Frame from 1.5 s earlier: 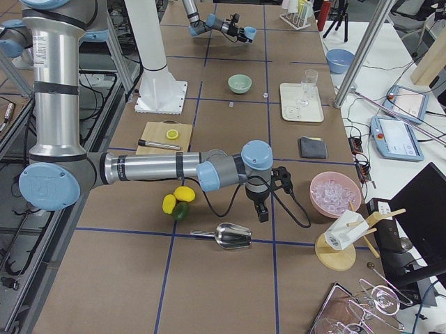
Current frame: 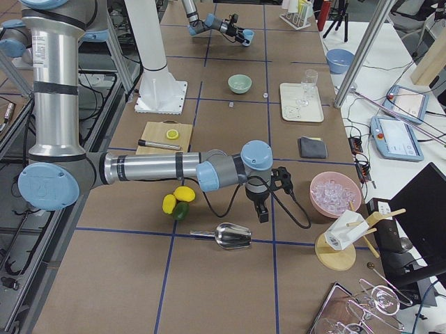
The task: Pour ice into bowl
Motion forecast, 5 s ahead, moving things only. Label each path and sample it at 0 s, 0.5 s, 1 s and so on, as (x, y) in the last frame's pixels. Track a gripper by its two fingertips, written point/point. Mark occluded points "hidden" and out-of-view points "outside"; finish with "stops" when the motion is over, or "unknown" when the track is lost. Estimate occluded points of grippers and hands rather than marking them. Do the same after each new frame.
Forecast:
robot's left gripper: (251, 37)/(250, 43) (251, 33)/(250, 40) (252, 25)/(251, 31) (255, 23)/(252, 30) (264, 15)/(260, 23) (269, 7)/(264, 16) (268, 0)/(265, 8) outside/(261, 2) outside stops
robot's right gripper: (255, 197)/(262, 219) (255, 197)/(262, 219) (255, 196)/(262, 218) (255, 196)/(262, 218) (257, 194)/(264, 216) (258, 192)/(265, 213) (260, 186)/(267, 207) (261, 179)/(268, 200) (264, 150)/(271, 169) (257, 105)/(262, 122) (250, 80)/(252, 94)

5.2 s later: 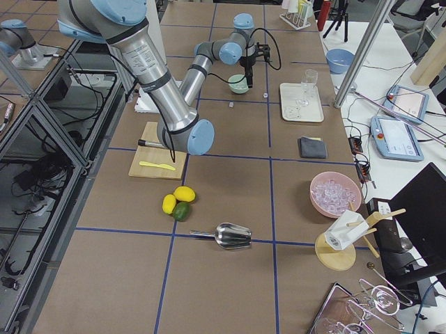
pale green bowl: (240, 83) (240, 83) (240, 83) (240, 83) (239, 82) (239, 85) (243, 99) (245, 108) hidden hidden hidden
robot's right gripper: (249, 75)/(250, 88) (248, 74)/(248, 84) (242, 82)/(242, 91) (240, 88)/(240, 94) (239, 90)/(239, 91) (238, 85)/(239, 85) (245, 94)/(245, 94) (249, 133)/(249, 133) (244, 167)/(244, 168) (241, 186)/(242, 188) (245, 176)/(249, 189)

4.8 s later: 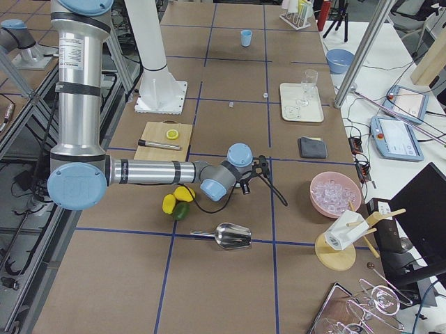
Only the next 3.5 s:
robot's right gripper: (243, 180)/(245, 189) (251, 173)/(255, 192) (258, 196)/(265, 218) (248, 221)/(252, 245) (246, 220)/(249, 245) (237, 225)/(239, 250) (233, 227)/(234, 252) (233, 228)/(233, 252)

